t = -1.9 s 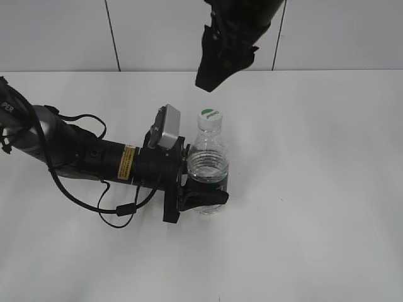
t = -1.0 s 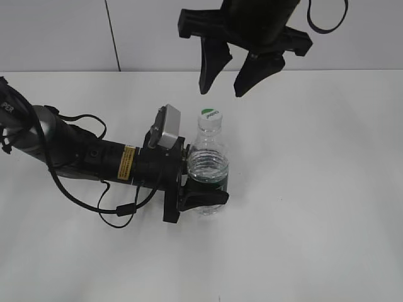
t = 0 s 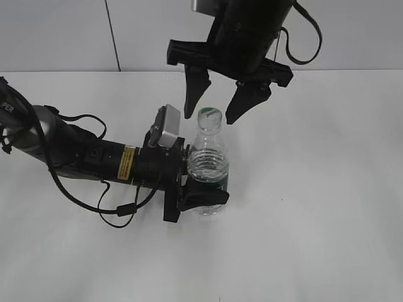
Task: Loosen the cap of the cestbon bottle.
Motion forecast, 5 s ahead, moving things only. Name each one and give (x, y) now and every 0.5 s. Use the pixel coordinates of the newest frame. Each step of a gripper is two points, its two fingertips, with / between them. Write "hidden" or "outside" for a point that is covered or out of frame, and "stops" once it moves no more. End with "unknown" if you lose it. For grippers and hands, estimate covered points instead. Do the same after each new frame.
robot's right gripper: (189, 114)/(224, 118) (190, 115)/(222, 119) (196, 116)/(218, 118) (195, 115)/(221, 118) (193, 119)/(223, 122) (196, 119)/(221, 122) (198, 120)/(218, 121) (200, 124)/(214, 117) (203, 127)/(209, 114) (206, 129)/(205, 114) (208, 126)/(206, 110)

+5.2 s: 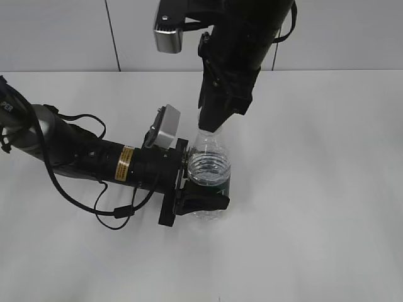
clear water bottle with green label: (209, 172) (208, 176) (208, 175) (209, 172) (209, 163) (208, 155) stops
white and green bottle cap: (210, 118) (210, 108) (214, 106) (270, 85) (310, 89) (324, 122) (325, 144) (321, 160) (315, 169) (313, 173) (311, 173)
robot's left gripper: (229, 182)/(228, 202) (227, 187)/(226, 207) (228, 185)/(226, 205) (228, 184)/(227, 204) (228, 169)/(230, 188) (227, 160)/(231, 178) (224, 158)/(229, 176) stops
robot's right gripper: (208, 123)/(206, 107) (208, 116)/(205, 100) (212, 115)/(211, 100) (259, 94)/(265, 83) (306, 87)/(318, 83) (315, 128)/(329, 127) (313, 142)/(328, 141) (312, 162)/(327, 161) (306, 169)/(321, 169) (303, 174)/(318, 174) (298, 173)/(322, 174)

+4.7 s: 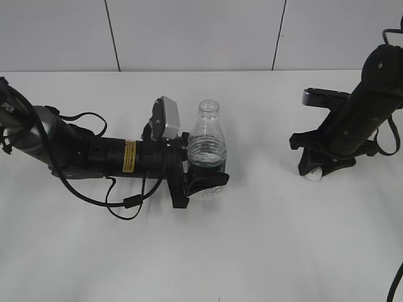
robot's left gripper: (223, 158)/(228, 176) (223, 158)/(228, 176) (223, 158)/(228, 176) (227, 146)/(233, 168) (228, 131)/(236, 152) (231, 110)/(239, 128) (227, 87)/(234, 105) (216, 58)/(225, 71) (187, 24)/(205, 36) (106, 28)/(132, 46) (39, 35)/(70, 52)
robot's right gripper: (303, 174)/(318, 174) (298, 173)/(324, 174) (314, 125)/(342, 124) (324, 101)/(354, 99) (325, 101)/(354, 99) (325, 101)/(355, 99) (326, 79)/(356, 77) (330, 80)/(360, 78) (340, 78)/(372, 75) (349, 88)/(381, 85) (352, 93)/(384, 89)

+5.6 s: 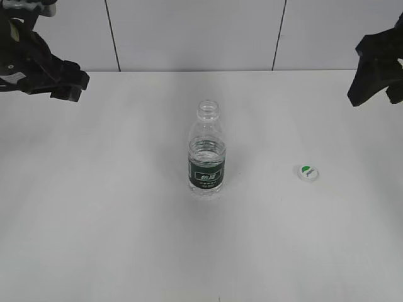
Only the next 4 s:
robot's left gripper: (41, 82)/(74, 90) outside/(17, 92) outside outside outside stops
robot's right gripper: (356, 101)/(388, 98) (359, 107)/(393, 105) (391, 96)/outside outside outside stops

